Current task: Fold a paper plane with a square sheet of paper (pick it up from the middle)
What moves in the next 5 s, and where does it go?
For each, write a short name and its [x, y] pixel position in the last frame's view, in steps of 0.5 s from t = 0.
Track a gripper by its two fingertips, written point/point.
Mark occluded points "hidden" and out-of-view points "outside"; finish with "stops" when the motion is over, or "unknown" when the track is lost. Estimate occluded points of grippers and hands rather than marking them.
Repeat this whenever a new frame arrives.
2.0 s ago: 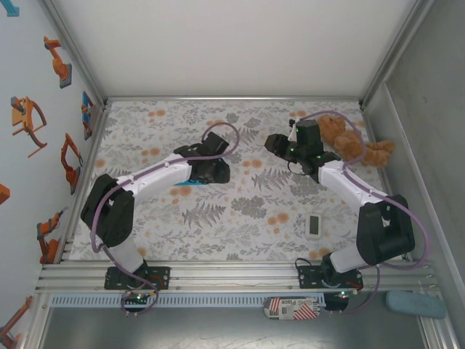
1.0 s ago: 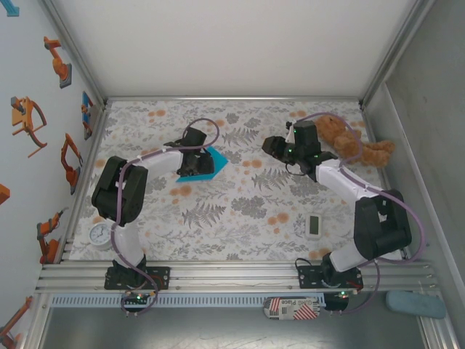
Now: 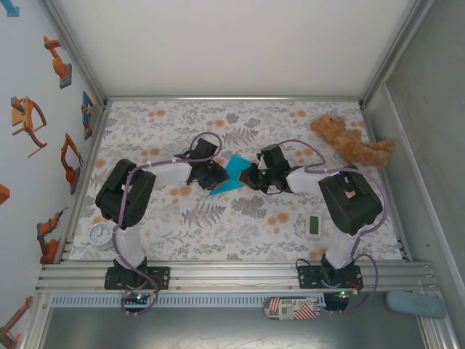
blue folded paper: [232, 176] [232, 176] [232, 175] [232, 175] [233, 174] [233, 174] [234, 172] [234, 172] [237, 171] [241, 172] [243, 172]
robot's left gripper: [222, 183]/[227, 180] [223, 183]/[226, 181] [220, 183]/[223, 182] [218, 186]/[220, 184] [219, 186]/[222, 184] [220, 186]/[222, 184] [221, 185]/[224, 183] [221, 185]/[224, 183] [224, 176]/[231, 173] [230, 176]/[242, 181] [234, 183]/[243, 190]

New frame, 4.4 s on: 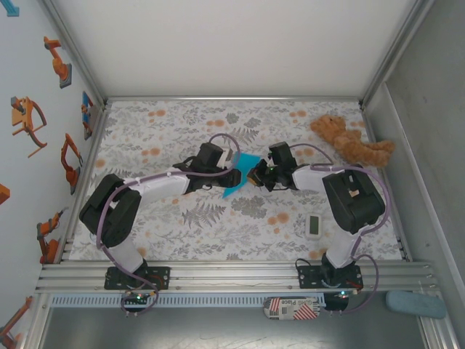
robot's left gripper: [228, 175]/[239, 178] [234, 182]/[243, 189] [236, 180]/[243, 186] [239, 184]/[242, 188] [241, 189]/[244, 192] [240, 189]/[242, 191] [241, 189]/[244, 190] stops
robot's right gripper: [247, 177]/[247, 177] [247, 176]/[247, 176] [248, 176]/[249, 176] [248, 176]/[249, 178] [259, 162]/[264, 172] [265, 168]/[272, 175] [257, 174]/[266, 180] [247, 173]/[258, 177] stops

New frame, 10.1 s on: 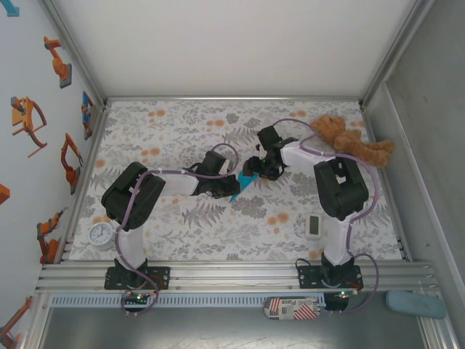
robot's right gripper: [246, 175]/[261, 178] [248, 170]/[254, 172] [241, 174]/[243, 175] [244, 176]/[246, 177] stops

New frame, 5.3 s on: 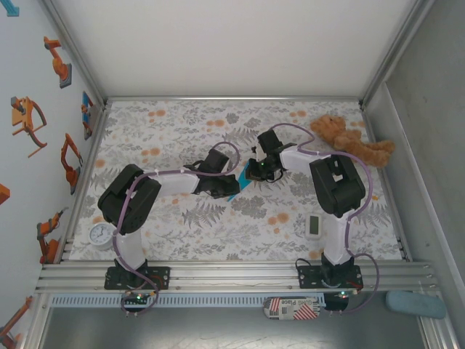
robot's left gripper: [237, 192]/[239, 191] [237, 192]/[239, 192] [237, 192]/[238, 192] [237, 193]/[238, 193] [237, 193]/[238, 193] [238, 191]/[239, 190] [240, 190]/[241, 190] [237, 194]/[237, 194] [226, 204]/[227, 204] [239, 188]/[240, 188] [238, 189]/[239, 189]

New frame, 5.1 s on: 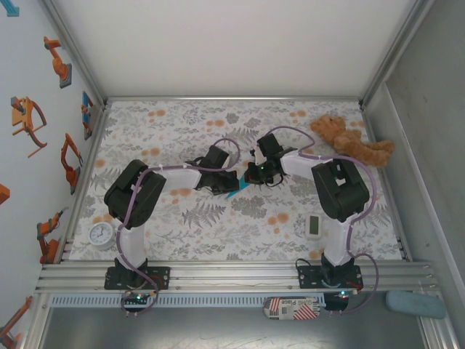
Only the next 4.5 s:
robot's left gripper: [238, 189]/[239, 189] [238, 189]/[239, 189] [238, 189]/[239, 189] [240, 186]/[241, 186] [245, 184]/[245, 184] [244, 184]/[245, 184] [244, 185]/[244, 185] [243, 184]/[244, 184] [219, 162]/[229, 157] [173, 177]/[195, 169]
robot's right gripper: [245, 181]/[246, 181] [255, 173]/[255, 173] [258, 175]/[259, 175] [257, 175]/[257, 175] [254, 177]/[254, 177] [249, 176]/[249, 176] [254, 178]/[254, 178] [273, 167]/[273, 167] [265, 169]/[274, 173] [242, 172]/[254, 179]

